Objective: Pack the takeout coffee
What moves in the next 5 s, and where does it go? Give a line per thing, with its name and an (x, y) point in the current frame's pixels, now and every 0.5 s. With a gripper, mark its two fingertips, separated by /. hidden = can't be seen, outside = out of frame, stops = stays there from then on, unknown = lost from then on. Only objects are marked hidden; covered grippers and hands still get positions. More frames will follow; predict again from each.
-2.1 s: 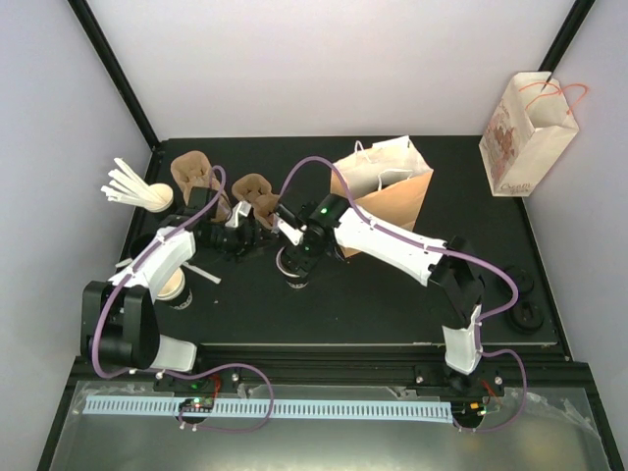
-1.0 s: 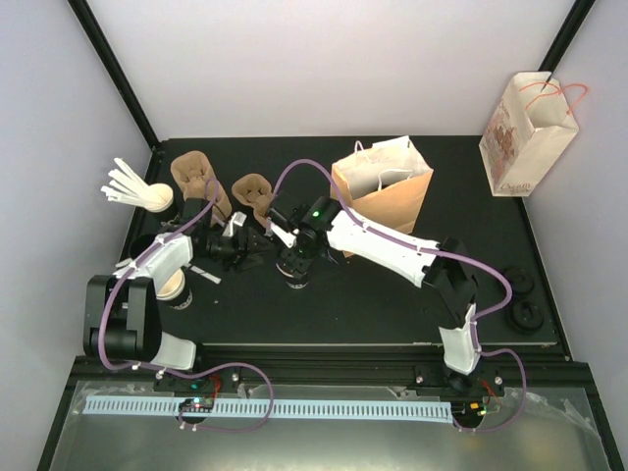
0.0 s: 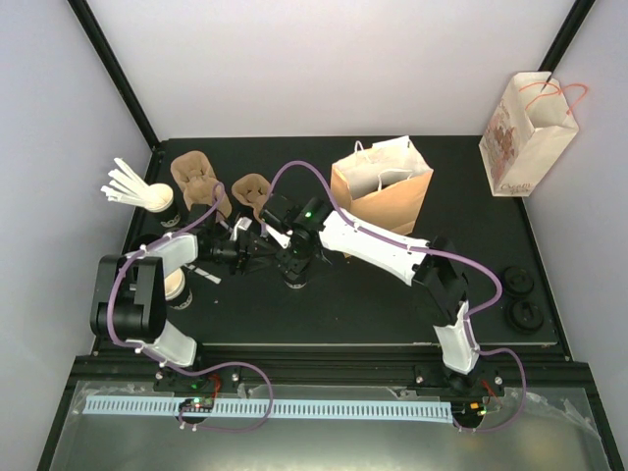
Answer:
black coffee cup: (293, 269) (293, 269) (293, 269) (293, 269) (295, 269) (300, 268) (310, 268) (322, 271) stops
black cup lid: (292, 258) (292, 258) (292, 258) (292, 258) (294, 258) (299, 257) (309, 257) (321, 260) stops
left gripper: (280, 248)/(272, 266) (281, 248)/(273, 266) (283, 247)/(275, 265) (284, 247)/(277, 265) (285, 248)/(278, 266) (287, 244)/(280, 262) (289, 238)/(282, 256) (289, 234)/(281, 252) (295, 240)/(287, 257) (299, 235)/(291, 249) (303, 241)/(297, 254)
right gripper: (281, 257)/(300, 274) (281, 257)/(300, 274) (281, 257)/(300, 274) (281, 257)/(300, 274) (282, 258)/(301, 274) (287, 257)/(306, 273) (295, 257)/(315, 272) (307, 260)/(327, 274) (303, 263)/(323, 275) (311, 258)/(328, 273) (347, 255)/(357, 271)

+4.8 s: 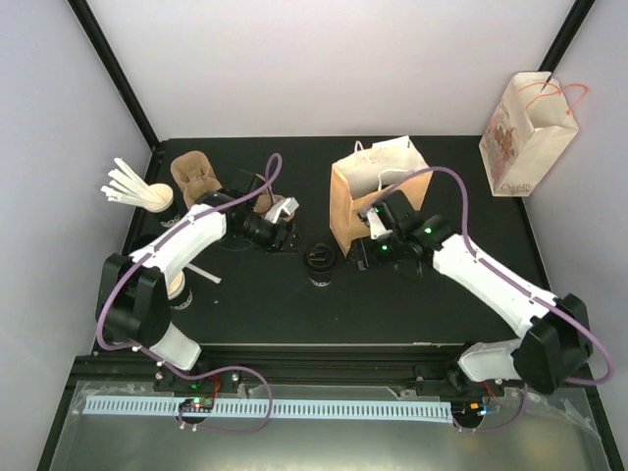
left gripper: (301, 238)/(295, 252) (307, 246)/(301, 256) (311, 247)/(305, 257) (312, 247)/(306, 257) (313, 247)/(306, 257) (313, 247)/(306, 257) (313, 248)/(306, 258) (318, 253)/(311, 262) (319, 248)/(313, 258) (316, 240)/(309, 249) (312, 236)/(306, 244)
right gripper: (349, 252)/(359, 270) (342, 258)/(352, 271) (338, 255)/(349, 268) (339, 256)/(350, 269) (342, 258)/(351, 270) (340, 257)/(350, 270) (339, 255)/(350, 268) (337, 244)/(346, 258) (338, 244)/(349, 257) (341, 253)/(351, 267) (342, 260)/(351, 274)

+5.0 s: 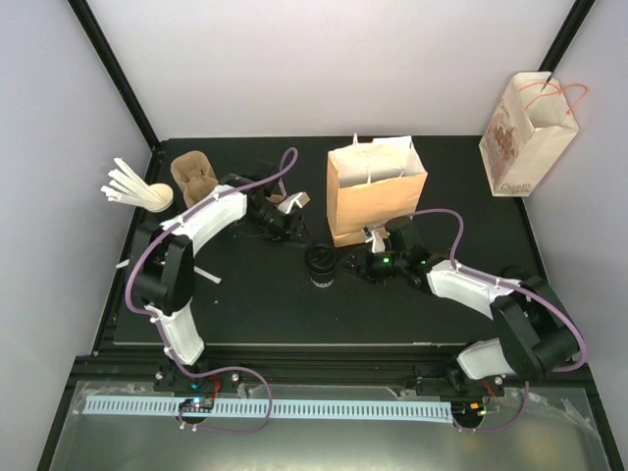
black coffee cup: (321, 268) (321, 268) (321, 268) (320, 268) (318, 268) (318, 267) (319, 266) (319, 266) (319, 266) (319, 266) (313, 252)
black cup lid: (321, 257) (321, 257) (321, 257) (319, 257) (317, 257) (317, 257) (319, 256) (319, 255) (319, 255) (319, 255) (315, 244)
left gripper: (312, 236)/(306, 244) (312, 238)/(306, 245) (311, 239)/(305, 246) (312, 240)/(306, 248) (312, 240)/(306, 248) (313, 236)/(307, 244) (318, 224)/(310, 235) (304, 208)/(298, 222) (294, 203)/(288, 212) stops
right gripper: (342, 260)/(351, 274) (341, 261)/(350, 274) (339, 261)/(348, 274) (334, 264)/(342, 275) (330, 266)/(336, 276) (328, 264)/(336, 275) (330, 255)/(339, 265) (321, 239)/(330, 257) (307, 245)/(324, 262) (303, 251)/(324, 267) (300, 240)/(320, 258)

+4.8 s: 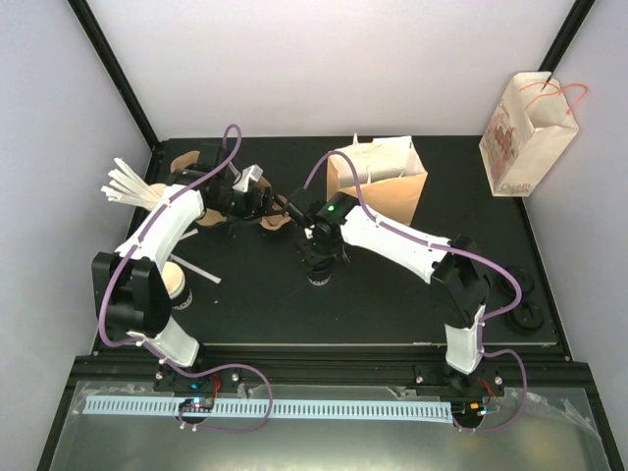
black coffee cup: (318, 266) (308, 237) (358, 182) (408, 139) (391, 164) (370, 192) (345, 238) (334, 248) hidden hidden hidden
black cup lid: (318, 255) (311, 230) (363, 179) (415, 137) (397, 161) (374, 187) (346, 235) (336, 245) hidden hidden hidden
brown paper bag: (374, 190) (374, 190) (374, 190) (374, 191) (374, 192) (369, 205) (354, 236) (348, 246) (342, 249) (338, 249) (336, 247)
left gripper: (289, 206)/(283, 213) (292, 206)/(285, 212) (316, 187)/(312, 193) (343, 167)/(341, 173) (344, 168)/(341, 174) (333, 179)/(329, 186) (323, 199)/(318, 207) (317, 213)/(312, 221) (310, 217)/(303, 226) (304, 219)/(297, 229) (299, 221)/(292, 229)
right gripper: (302, 251)/(324, 267) (297, 227)/(315, 247) (350, 182)/(359, 210) (402, 143)/(404, 177) (387, 154)/(390, 184) (366, 182)/(375, 210) (338, 234)/(355, 259) (327, 251)/(346, 274) (321, 256)/(342, 277) stops

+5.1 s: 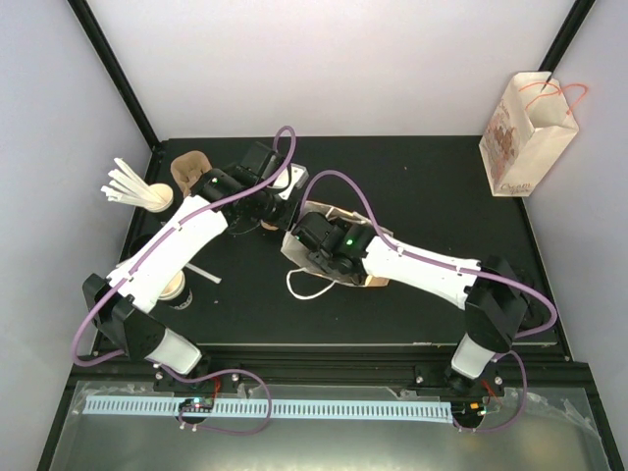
black coffee cup: hidden hidden hidden hidden (356, 239) (358, 218) (358, 203) (358, 202) stops
brown paper bag: (336, 246) (334, 246) (339, 240) (345, 232) (350, 222) (353, 213) (354, 207) (355, 204) stops
left gripper: (297, 221)/(290, 229) (296, 220)/(289, 228) (300, 209)/(293, 217) (306, 196)/(300, 203) (313, 178)/(308, 185) (316, 167)/(303, 181) (317, 165)/(298, 183) (315, 174)/(296, 192) (314, 176)/(295, 193) (316, 176)/(296, 193) (286, 169)/(267, 186)
right gripper: (316, 256)/(339, 275) (314, 254)/(338, 273) (316, 248)/(339, 266) (319, 240)/(341, 257) (322, 229)/(344, 245) (332, 209)/(353, 224) (339, 195)/(358, 209) (337, 191)/(358, 207) (338, 177)/(358, 198) (341, 154)/(350, 182) (350, 145)/(356, 176)

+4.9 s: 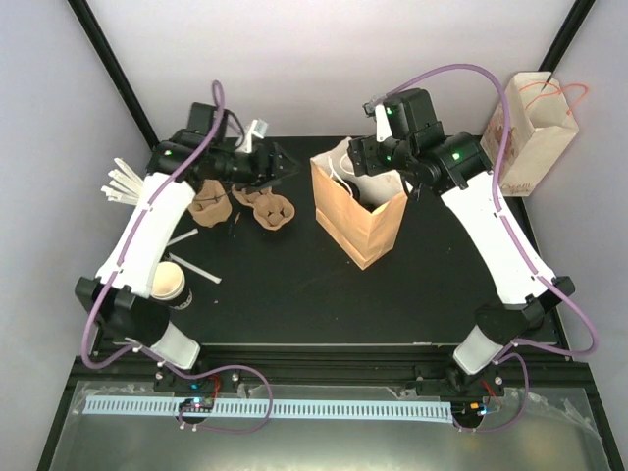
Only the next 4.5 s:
empty all-black cup: hidden (149, 250) (149, 250) (149, 250) (149, 250) (153, 249) (161, 249) (188, 258) (214, 284) (216, 321)
left gripper: (300, 167)/(281, 184) (184, 184)/(174, 203) (129, 221)/(121, 252) (114, 224)/(112, 256) (115, 228)/(113, 258) (131, 231)/(125, 258) (144, 234)/(136, 257) (148, 231)/(139, 253) (149, 230)/(141, 253) (156, 230)/(147, 254)
right gripper: (349, 143)/(355, 175) (351, 153)/(359, 181) (344, 146)/(354, 174) (336, 154)/(352, 179) (334, 161)/(351, 184) stops

